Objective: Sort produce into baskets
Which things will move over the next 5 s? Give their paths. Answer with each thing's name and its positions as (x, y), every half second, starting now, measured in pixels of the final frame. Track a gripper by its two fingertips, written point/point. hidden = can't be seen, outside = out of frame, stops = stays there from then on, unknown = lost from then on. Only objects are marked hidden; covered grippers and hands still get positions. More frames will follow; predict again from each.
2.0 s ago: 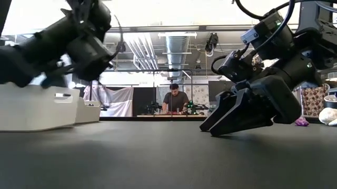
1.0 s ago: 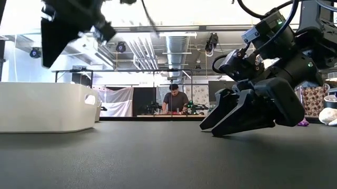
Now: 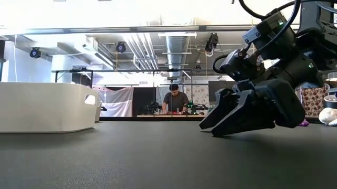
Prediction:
left gripper: outside outside outside outside outside outside outside (45, 66)/(50, 62) (42, 82)/(47, 79) (39, 78)/(42, 76) (89, 40)/(86, 37)

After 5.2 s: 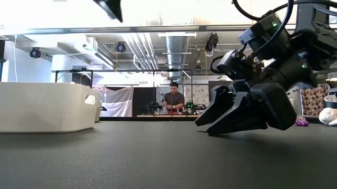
white garlic bulb: (335, 121) (335, 121) (335, 121) (335, 121) (335, 121) (335, 121) (321, 116) (307, 110) (293, 104) (251, 108) (209, 111)
left gripper: (122, 23)/(115, 19) outside outside (200, 4)/(196, 4) (223, 45)/(221, 45) (227, 61)/(224, 61) (222, 61)/(219, 61) (217, 62)/(214, 62) (212, 62)/(209, 62) (194, 57)/(191, 58) (176, 52)/(174, 54)
right gripper: (208, 133)/(196, 124) (208, 133)/(198, 125) (223, 130)/(219, 122) (273, 120)/(266, 110) (336, 96)/(334, 94) (336, 109)/(324, 104) (326, 109)/(312, 102) (315, 108)/(300, 100) (304, 107)/(289, 99) (257, 111)/(253, 105) (209, 115)/(217, 111)

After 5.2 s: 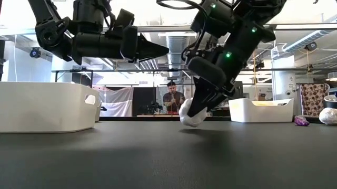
pale peach garlic bulb: (329, 116) (329, 116) (329, 116) (329, 116) (328, 116) (326, 112) (283, 108) (211, 111) (196, 116) (189, 120) (189, 120)
left gripper: (169, 50)/(167, 52) (169, 51)/(167, 53) (169, 52)/(167, 54) (168, 53)/(166, 55) (168, 54)/(166, 56) (168, 55)/(166, 57) (168, 55)/(166, 57) (168, 55)/(166, 57) (181, 63)/(178, 64) (211, 83)/(205, 83) (211, 96)/(203, 97)
right gripper: (190, 116)/(202, 113) (233, 115)/(239, 112) (276, 115)/(275, 112) (317, 115)/(310, 112) (334, 121)/(326, 118) (335, 119)/(327, 116) (287, 112)/(286, 109) (208, 106)/(218, 105) (205, 81)/(214, 81) (233, 37)/(232, 33) (279, 77)/(272, 69)

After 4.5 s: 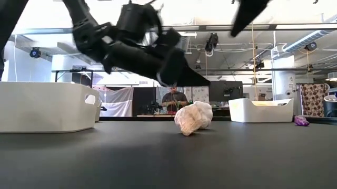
white garlic bulb: (199, 115) (199, 115) (201, 115) (192, 103) (106, 56) hidden hidden hidden hidden hidden hidden
pale peach garlic bulb: (189, 120) (189, 120) (189, 120) (189, 120) (189, 120) (189, 120) (189, 120) (189, 120) (201, 121) (196, 118) (186, 94)
left gripper: (211, 83)/(205, 83) (211, 96)/(203, 97) (213, 110)/(203, 110) (203, 101)/(189, 102) (114, 53)/(100, 53) (67, 97)/(60, 94) (114, 60)/(103, 63) (180, 87)/(161, 91) (203, 120)/(178, 121) (210, 130)/(187, 128) (195, 101)/(182, 95)
right gripper: (233, 37)/(232, 33) (279, 77)/(272, 69) (273, 120)/(264, 107) (246, 107)/(244, 93) (237, 98)/(239, 91) (236, 95)/(230, 89) (236, 95)/(229, 88) (241, 102)/(232, 93) (242, 105)/(233, 96) stops

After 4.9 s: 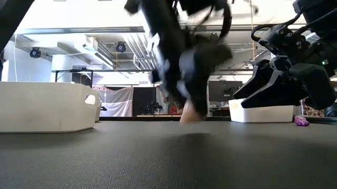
pale peach garlic bulb: (193, 109) (157, 32) (65, 71) hidden hidden hidden hidden hidden hidden hidden hidden
small purple produce piece: (302, 121) (302, 121) (302, 121) (302, 121) (302, 121) (302, 121) (302, 121) (302, 121) (303, 121) (289, 116) (263, 107)
left gripper: (203, 117)/(189, 111) (163, 38)/(154, 33) (73, 78)/(68, 75) (87, 81)/(77, 78) (118, 71)/(103, 72) (168, 66)/(153, 73) (198, 92)/(183, 97) (204, 114)/(184, 114) (211, 122)/(188, 120) stops
right gripper: (242, 106)/(234, 97) (244, 109)/(236, 100) (246, 112)/(238, 102) (246, 111)/(237, 102) (245, 111)/(237, 101) (246, 111)/(237, 102) (256, 107)/(247, 100) (280, 95)/(268, 95) (301, 104)/(284, 106) (291, 110)/(277, 110) (262, 104)/(256, 103)

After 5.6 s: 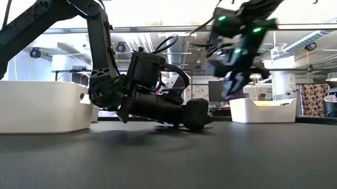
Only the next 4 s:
right gripper: (226, 98)/(232, 95) (195, 119)/(208, 117) (190, 109)/(210, 106) (282, 86)/(295, 82) (309, 102)/(316, 99) (336, 118)/(336, 115) outside outside outside

